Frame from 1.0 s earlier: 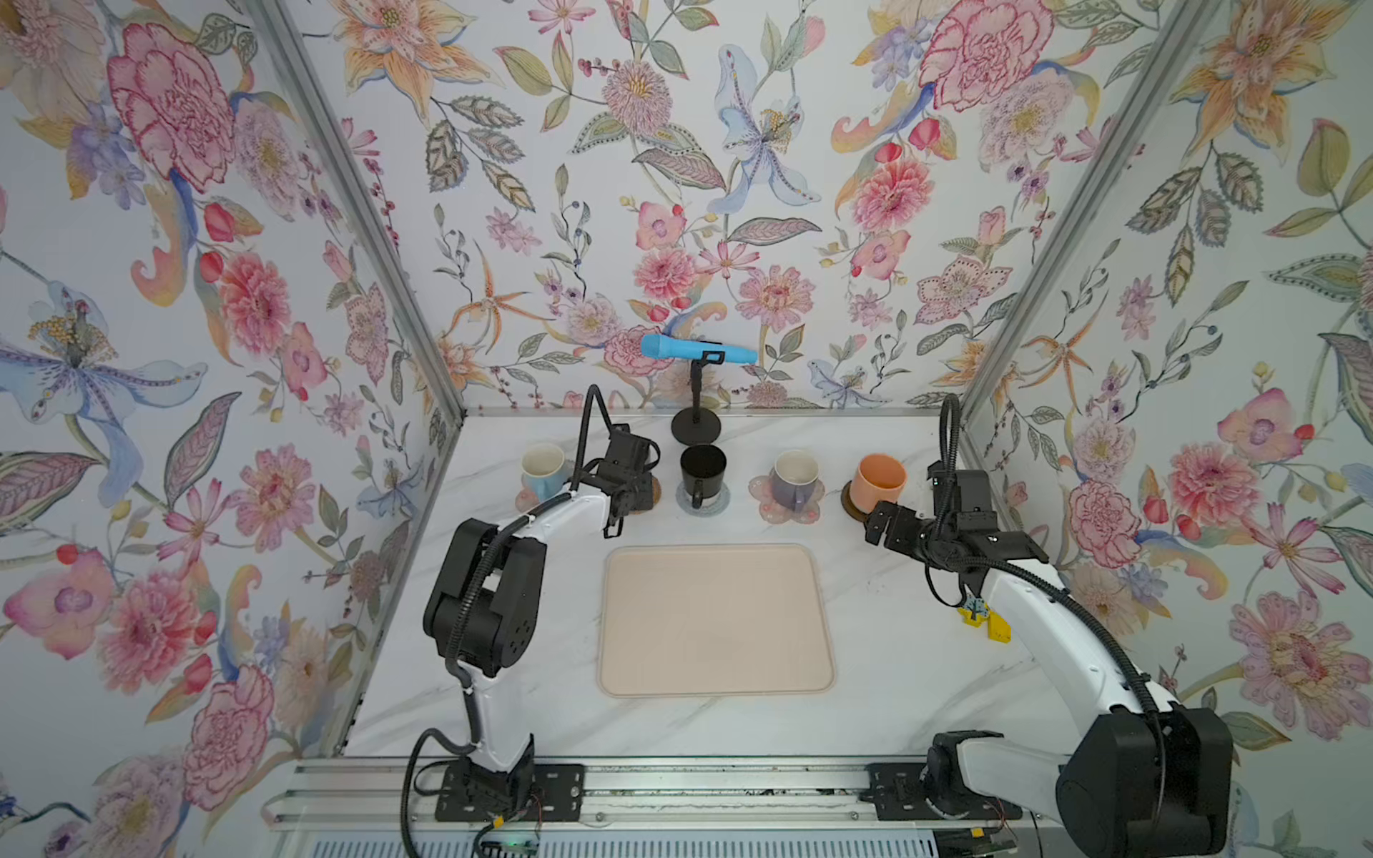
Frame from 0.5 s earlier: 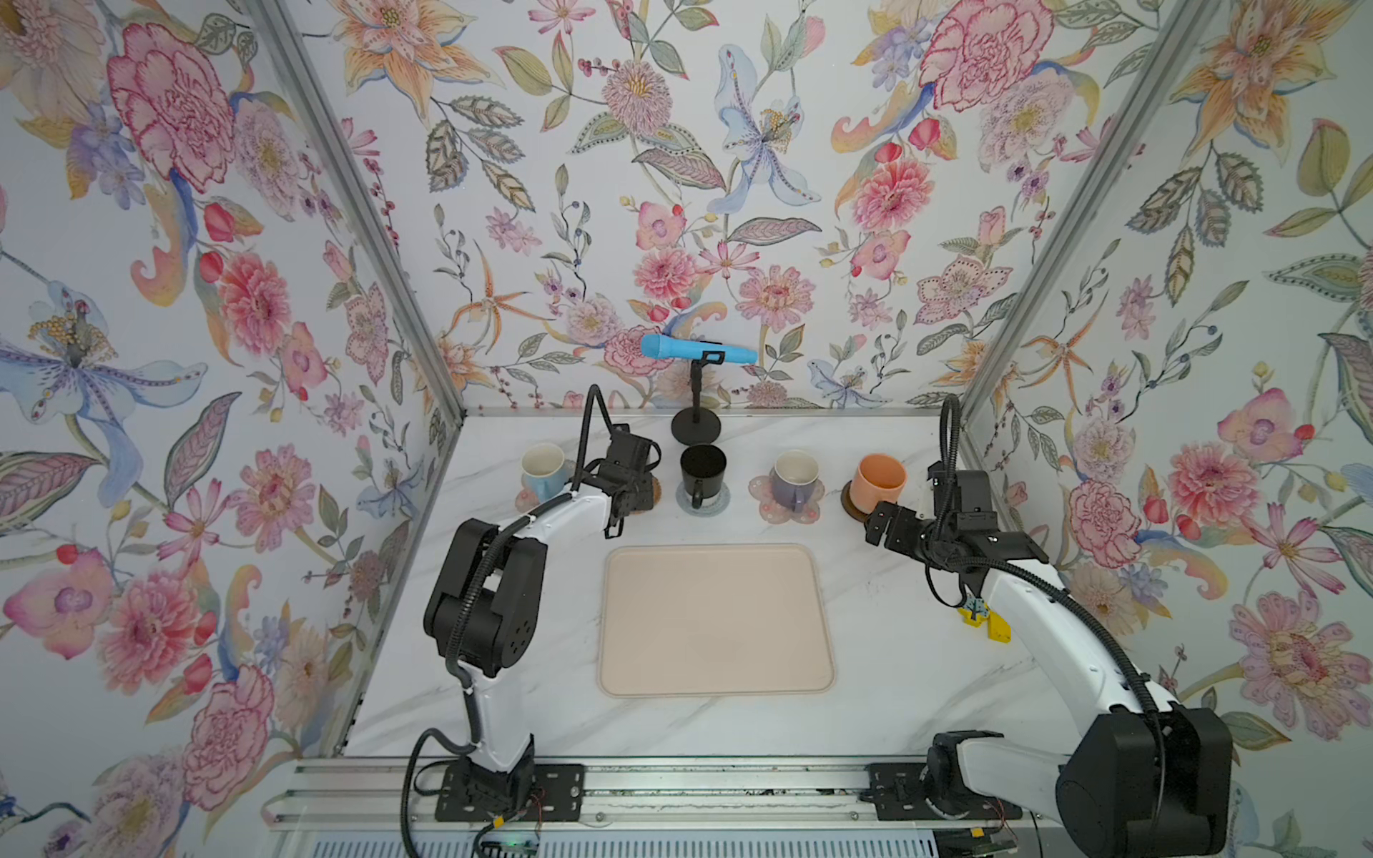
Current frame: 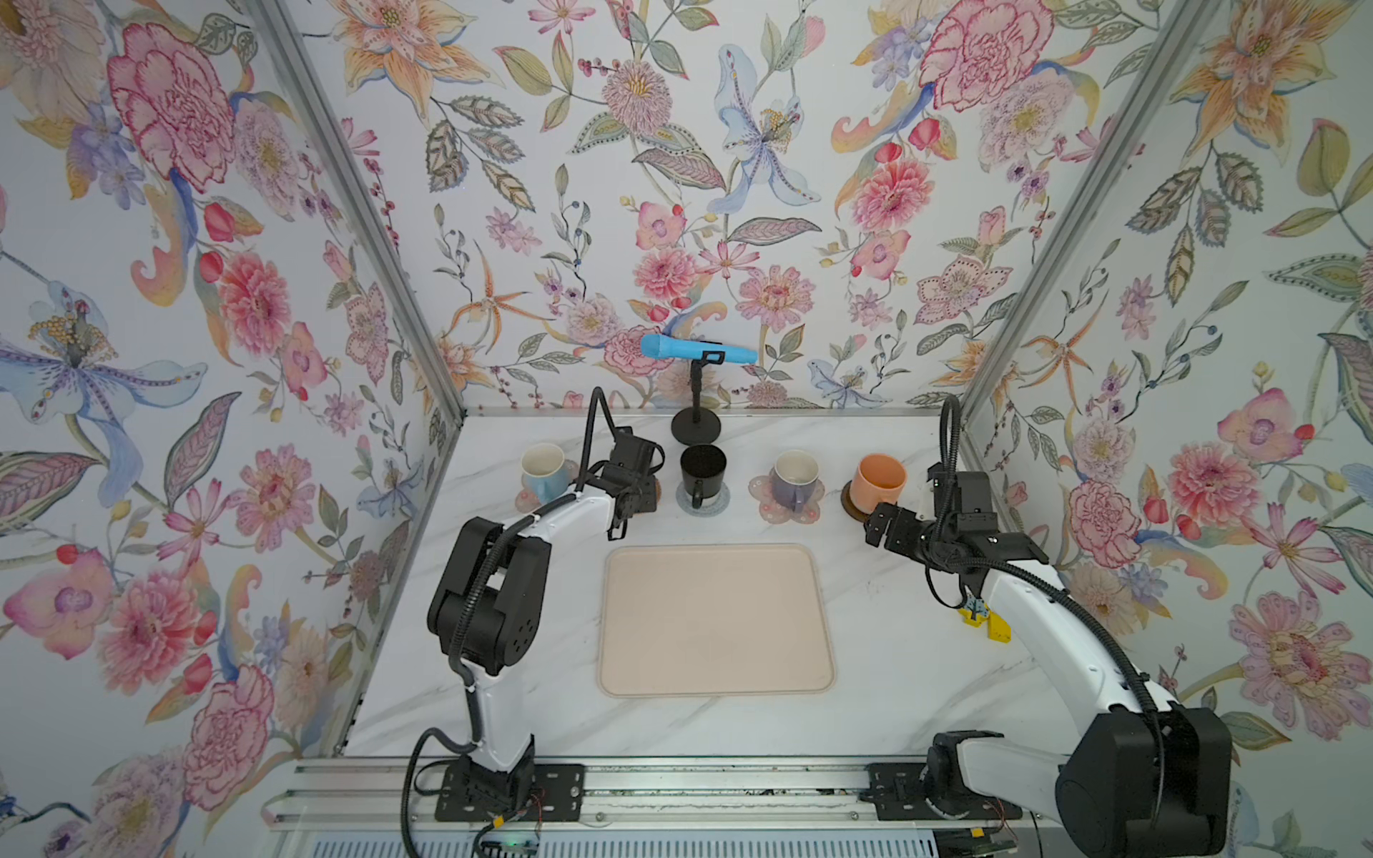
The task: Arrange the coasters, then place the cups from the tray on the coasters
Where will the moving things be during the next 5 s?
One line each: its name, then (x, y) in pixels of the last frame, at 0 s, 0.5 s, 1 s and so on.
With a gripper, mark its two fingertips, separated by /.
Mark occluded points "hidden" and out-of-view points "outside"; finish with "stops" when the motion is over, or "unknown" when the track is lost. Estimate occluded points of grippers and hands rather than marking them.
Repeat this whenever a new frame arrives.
left gripper: (635, 465)/(650, 472) (634, 465)/(652, 474) (633, 464)/(654, 475) (630, 463)/(652, 475) (620, 460)/(645, 471) (598, 459)/(631, 471) (547, 485)/(579, 503) (492, 522)/(507, 555) (471, 539)/(477, 584) (465, 548)/(475, 596) (463, 553)/(478, 599)
right gripper: (867, 538)/(877, 504) (867, 540)/(877, 505) (867, 542)/(877, 506) (866, 543)/(877, 506) (865, 543)/(876, 506) (876, 531)/(883, 497) (887, 527)/(893, 494) (885, 545)/(892, 511) (884, 556)/(893, 523) (887, 564)/(897, 531) (886, 570)/(896, 537)

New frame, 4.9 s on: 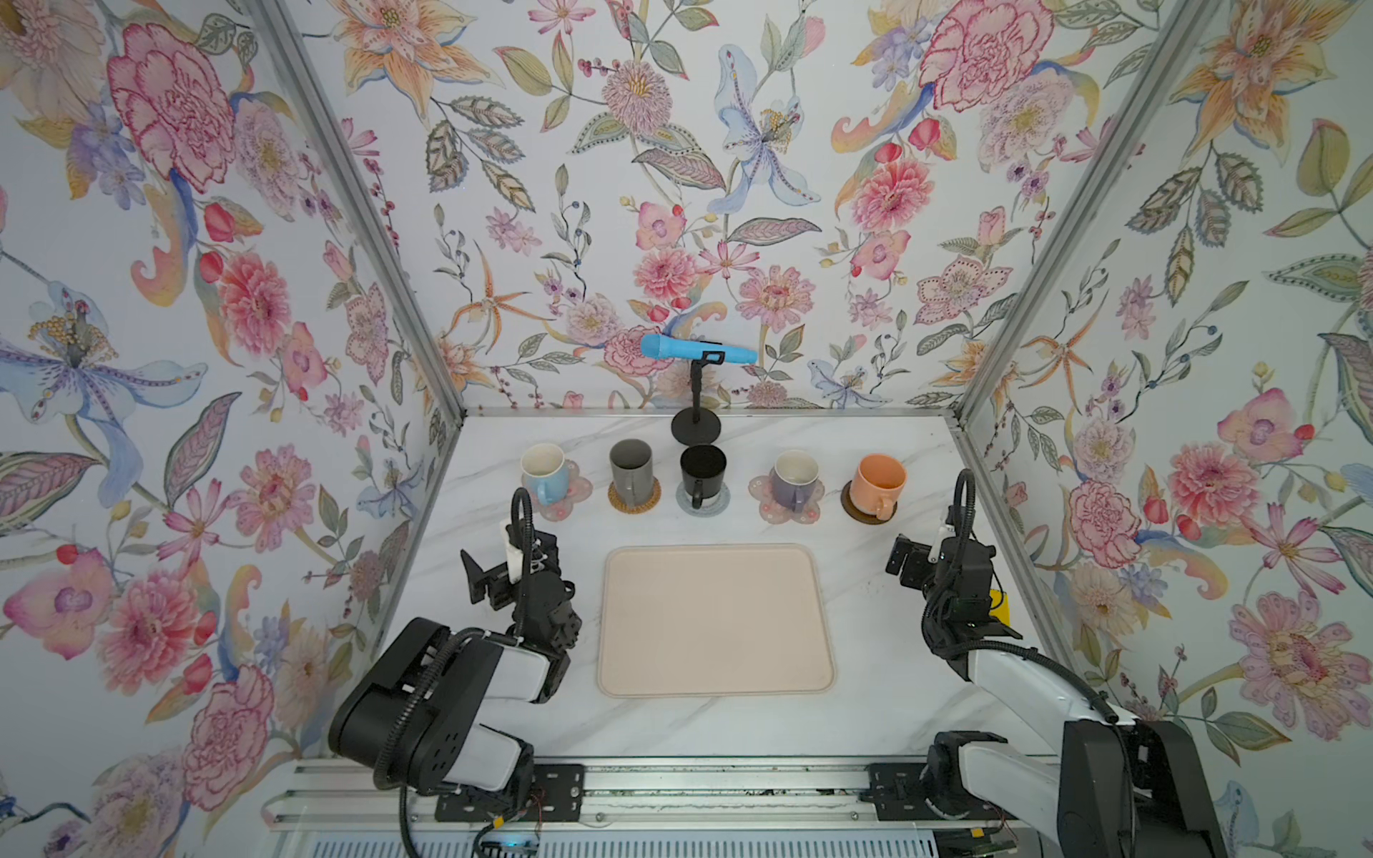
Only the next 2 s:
left gripper: (461, 551)/(474, 601) (474, 564)/(502, 586) (476, 551)/(534, 538) (476, 530)/(539, 519) (478, 530)/(540, 519)
right gripper: (886, 571)/(897, 538) (884, 564)/(895, 528) (865, 575)/(869, 538) (871, 564)/(877, 526) (871, 564)/(877, 526)

